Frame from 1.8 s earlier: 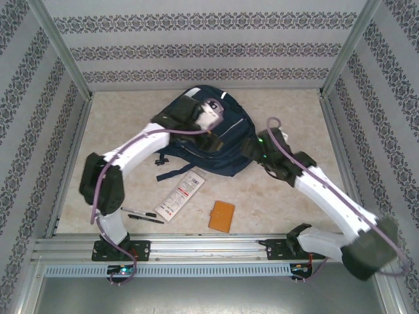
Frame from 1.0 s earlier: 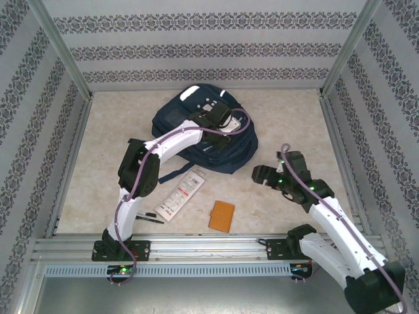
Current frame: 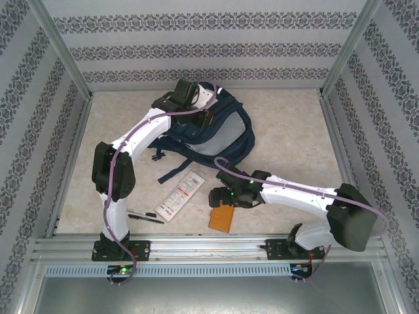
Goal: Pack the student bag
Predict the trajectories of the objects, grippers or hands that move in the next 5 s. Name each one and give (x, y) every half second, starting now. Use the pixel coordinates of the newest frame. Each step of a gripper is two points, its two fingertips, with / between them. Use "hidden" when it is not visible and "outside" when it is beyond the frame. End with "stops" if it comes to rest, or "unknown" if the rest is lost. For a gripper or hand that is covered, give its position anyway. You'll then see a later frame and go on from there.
navy blue backpack: (204, 128) (203, 127) (201, 127) (200, 125) (200, 125) (200, 125) (200, 125) (200, 125) (200, 125) (210, 134) (214, 135)
small orange notebook: (222, 217) (215, 214) (211, 208) (213, 186) (211, 179) (213, 177) (230, 158) (252, 161) (274, 169) (244, 150) hidden
robot's left gripper: (209, 119)/(209, 119) (209, 126)/(209, 126) (202, 126)/(211, 130) (195, 175)/(204, 171) (205, 178)/(208, 177) (209, 176)/(209, 177) (215, 169)/(215, 172) (215, 131)/(227, 139) (219, 139)/(219, 139) (216, 109)/(216, 109) (220, 104)/(220, 104)
robot's right gripper: (215, 202)/(236, 202) (225, 214)/(236, 218) (218, 209)/(218, 209) (224, 180)/(224, 180) (218, 177)/(218, 177) (220, 173)/(222, 171) (227, 156)/(227, 156) (281, 161)/(282, 161) (279, 164)/(280, 165) (247, 149)/(247, 149) (220, 122)/(221, 122)

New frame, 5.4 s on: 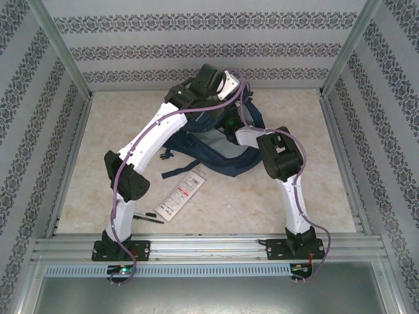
robot's left gripper: (222, 101)/(222, 101) (225, 102)/(225, 102) (222, 102)/(222, 102) (224, 102)/(224, 102) (224, 101)/(224, 101) (223, 104)/(223, 104) (215, 119)/(225, 124) (168, 176)/(180, 176) (167, 194)/(180, 193) (167, 194)/(180, 192) (164, 196)/(175, 193)
robot's right gripper: (209, 105)/(210, 111) (222, 109)/(224, 123) (224, 123)/(224, 123) (210, 112)/(212, 120) (212, 115)/(214, 125) (217, 132)/(220, 140) (218, 190)/(226, 188) (191, 196)/(202, 188) (190, 195)/(198, 193) (193, 190)/(195, 189) (191, 188)/(193, 187)

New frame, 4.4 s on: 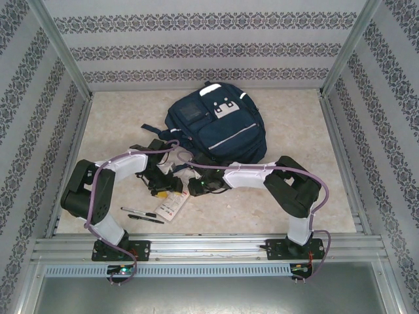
navy blue backpack: (217, 128) (217, 128) (217, 128) (217, 128) (217, 128) (217, 128) (217, 128) (217, 127) (216, 127) (215, 126) (228, 137)
flat white printed package: (179, 195) (177, 194) (176, 193) (183, 183) (189, 166) (194, 157) (209, 153) (260, 144) (265, 150) (269, 156) (244, 140)
robot's left gripper: (168, 196)/(180, 194) (163, 196)/(175, 194) (169, 197)/(172, 196) (176, 184)/(176, 184) (182, 171)/(182, 171) (186, 166)/(186, 166) (186, 165)/(190, 164) (212, 135)/(227, 144) (228, 142)/(236, 150) (231, 127)/(231, 127) (235, 105)/(235, 105)
robot's right gripper: (193, 191)/(195, 190) (192, 188)/(194, 188) (189, 187)/(190, 186) (188, 178)/(198, 177) (188, 178)/(198, 180) (186, 160)/(187, 162) (193, 155)/(194, 155) (271, 143)/(271, 144) (287, 158)/(287, 159) (261, 154)/(262, 155) (241, 132)/(241, 133)

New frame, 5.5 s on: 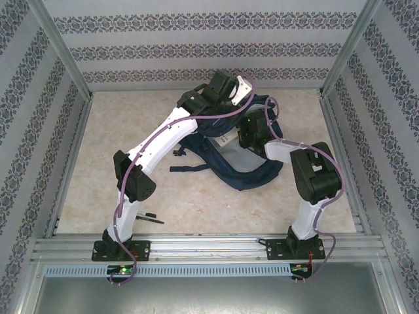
navy blue backpack: (234, 141) (234, 141) (232, 139) (228, 136) (229, 133) stops
black pen: (146, 219) (146, 219) (146, 219) (146, 219) (146, 219) (146, 219) (146, 219) (145, 220) (146, 221) (169, 217) (182, 216)
robot's left gripper: (238, 107)/(238, 107) (238, 107)/(238, 107) (236, 107)/(236, 107) (231, 108)/(231, 108) (218, 129)/(226, 133) (145, 167)/(157, 161) (120, 197)/(131, 188) (122, 201)/(131, 192) (122, 201)/(132, 191) (128, 196)/(138, 187) (125, 189)/(136, 180)
robot's right gripper: (237, 123)/(239, 135) (235, 139)/(236, 144) (222, 127)/(222, 127) (228, 131)/(230, 140) (246, 165)/(253, 170) (180, 217)/(185, 208) (153, 229)/(154, 219) (153, 225)/(154, 218) (155, 221)/(155, 219) (190, 216)/(190, 213) (197, 217)/(196, 210)

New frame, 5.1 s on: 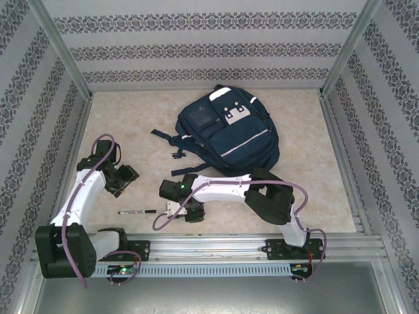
black pen: (185, 216) (187, 215) (192, 217) (191, 187) (186, 179) (190, 180) (211, 177) (254, 170) (298, 164) (281, 162) (262, 157)
robot's left gripper: (124, 189)/(135, 179) (121, 190)/(132, 180) (132, 187)/(142, 177) (170, 178)/(178, 170) (179, 173)/(181, 171) (181, 169)/(182, 169) (192, 166)/(195, 166) (199, 145)/(214, 152) (235, 144)/(250, 158) (246, 148)/(246, 148) (245, 120)/(245, 120)
robot's right gripper: (197, 218)/(196, 210) (188, 220)/(188, 212) (194, 217)/(194, 215) (196, 185)/(196, 184) (180, 179)/(181, 178) (195, 182)/(199, 176) (189, 183)/(189, 183) (264, 146)/(264, 146) (296, 164)/(296, 164) (289, 166)/(290, 166) (253, 157)/(254, 157)

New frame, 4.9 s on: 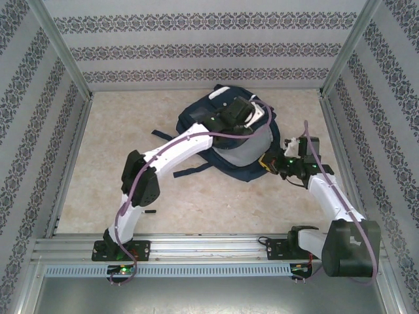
navy blue backpack: (230, 132) (240, 144) (239, 143) (238, 141) (238, 141) (238, 141) (238, 141) (237, 140) (236, 139) (231, 133) (227, 129)
black pen: (267, 161) (252, 149) hidden hidden hidden hidden hidden hidden hidden hidden hidden
robot's left gripper: (245, 127)/(245, 127) (247, 117)/(247, 117) (242, 116)/(242, 116) (240, 126)/(243, 128) (211, 128)/(216, 131) (239, 144)/(247, 154) (251, 155)/(257, 164) (253, 138)/(253, 138) (245, 112)/(245, 112) (232, 104)/(232, 104) (239, 105)/(239, 105)
robot's right gripper: (260, 160)/(260, 161) (237, 144)/(238, 147) (239, 136)/(242, 145) (265, 164)/(272, 172) (253, 168)/(265, 167) (290, 164)/(305, 175) (289, 165)/(301, 176) (265, 164)/(273, 172) (242, 146)/(251, 151) (233, 124)/(248, 130) (233, 128)/(238, 131)

